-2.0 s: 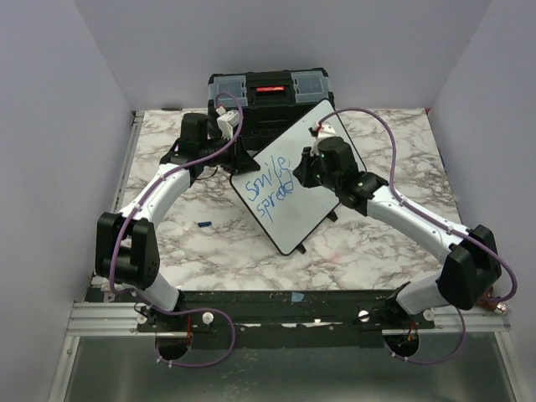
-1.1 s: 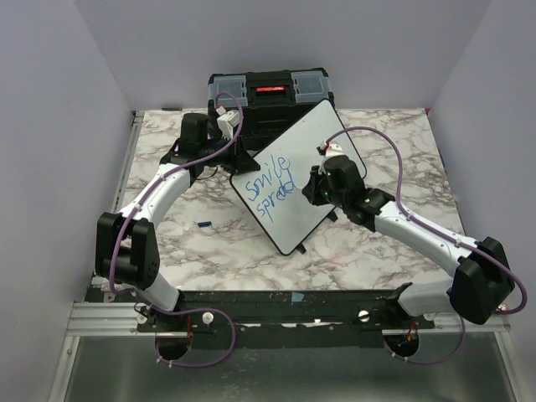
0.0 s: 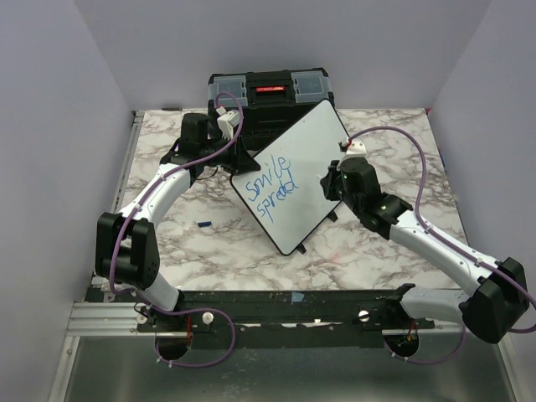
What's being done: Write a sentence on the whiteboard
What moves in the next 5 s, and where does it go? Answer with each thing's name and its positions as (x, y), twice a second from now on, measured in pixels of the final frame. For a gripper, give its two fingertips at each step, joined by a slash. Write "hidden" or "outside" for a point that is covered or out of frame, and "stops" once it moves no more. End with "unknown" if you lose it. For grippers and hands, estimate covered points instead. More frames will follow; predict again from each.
white marker with blue ink: (326, 184) (324, 178) (320, 174) (317, 169) (315, 169) (314, 173) (316, 176) (315, 181) (318, 174) stops
robot's right gripper: (324, 180)/(326, 179) (327, 176)/(329, 176) (319, 170)/(321, 170) (314, 164)/(316, 164) (311, 166)/(313, 166) (310, 171)/(312, 170) (313, 174)/(315, 174) (312, 179)/(313, 179) (311, 174)/(313, 174) (318, 167)/(320, 167) (315, 169)/(317, 170)

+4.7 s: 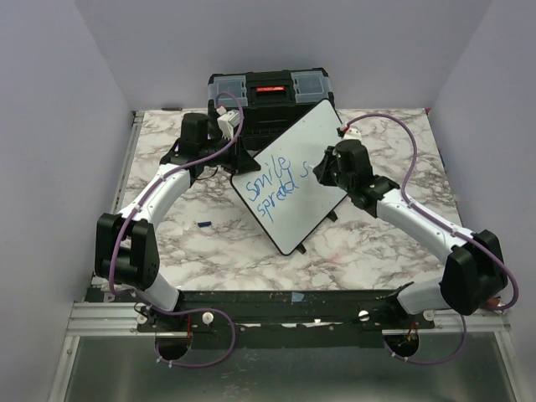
robot's right gripper: (316, 169)/(318, 169) (315, 170)/(317, 171) (317, 175)/(318, 175) (317, 165)/(318, 166) (317, 170)/(319, 170) (324, 172)/(326, 172) (326, 165)/(328, 166) (325, 164)/(327, 164) (325, 164)/(327, 164) (322, 164)/(324, 164) (320, 172)/(322, 172)

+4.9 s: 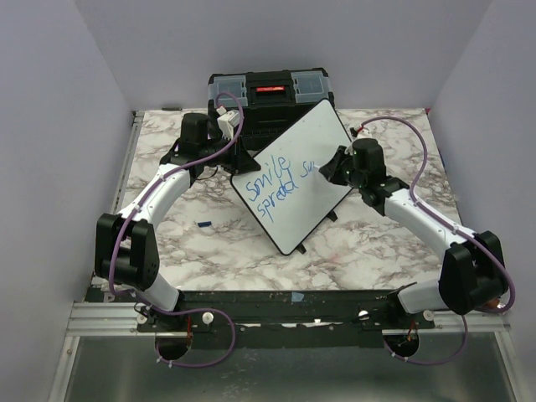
white marker with blue ink: (325, 173) (323, 177) (326, 168) (328, 169) (328, 176) (332, 176) (337, 180) (338, 178) (337, 168) (335, 165) (332, 163)
robot's right gripper: (321, 170)/(323, 170) (320, 175)/(321, 175) (322, 164)/(324, 165) (324, 166)/(326, 166) (324, 174)/(326, 174) (328, 174)/(330, 174) (335, 179)/(336, 179) (336, 175)/(338, 175) (335, 165)/(337, 165) (331, 161)/(332, 161) (328, 161)/(330, 162)

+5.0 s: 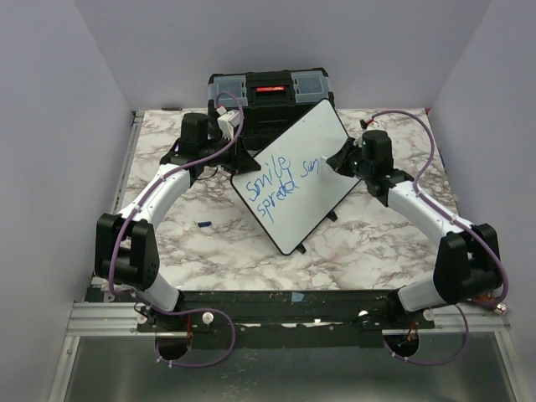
white marker with blue ink: (332, 163) (335, 170) (335, 175) (334, 171) (341, 152) (337, 149) (335, 147) (336, 147) (337, 154) (337, 170) (338, 175)
robot's right gripper: (328, 161)/(330, 162) (330, 169)/(332, 170) (331, 175)/(332, 175) (332, 169)/(333, 169) (337, 149)/(338, 149) (334, 144)/(336, 145) (333, 143)/(335, 144) (331, 144)/(333, 145) (333, 152)/(334, 153) (333, 175)/(335, 176) (335, 173)/(337, 174)

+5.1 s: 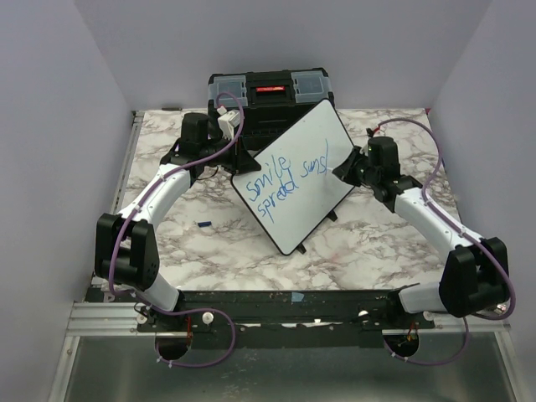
white marker with blue ink: (338, 173) (337, 163) (340, 159) (341, 167) (343, 177) (348, 173) (348, 171) (350, 163) (347, 157) (347, 159) (347, 170)
robot's right gripper: (335, 171)/(337, 172) (333, 161)/(335, 162) (337, 157)/(338, 158) (337, 165)/(338, 166) (340, 174)/(342, 174) (346, 170)/(348, 170) (347, 169)/(348, 170) (349, 162)/(350, 163) (345, 155)/(346, 156) (343, 155)/(344, 156) (344, 170)/(345, 171)

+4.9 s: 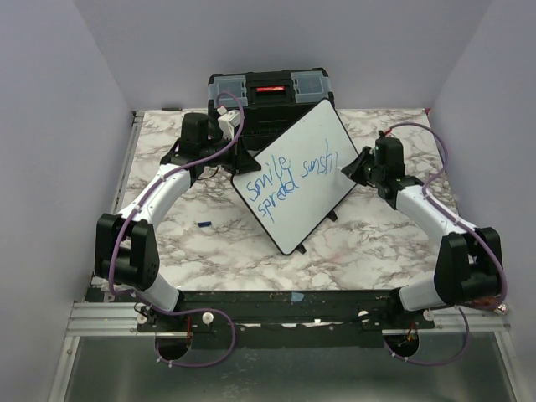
white marker with blue ink: (347, 173) (349, 155) (347, 151) (345, 152) (347, 153) (356, 154) (352, 158) (351, 163) (352, 168) (351, 166) (352, 157)
robot's right gripper: (344, 170)/(346, 171) (346, 152)/(348, 153) (344, 148)/(345, 149) (341, 151)/(343, 151) (343, 150)/(345, 151) (356, 148)/(358, 149) (351, 155)/(352, 155) (347, 156)/(349, 157) (348, 166)/(349, 167) (348, 165)/(349, 166) (348, 154)/(349, 155)

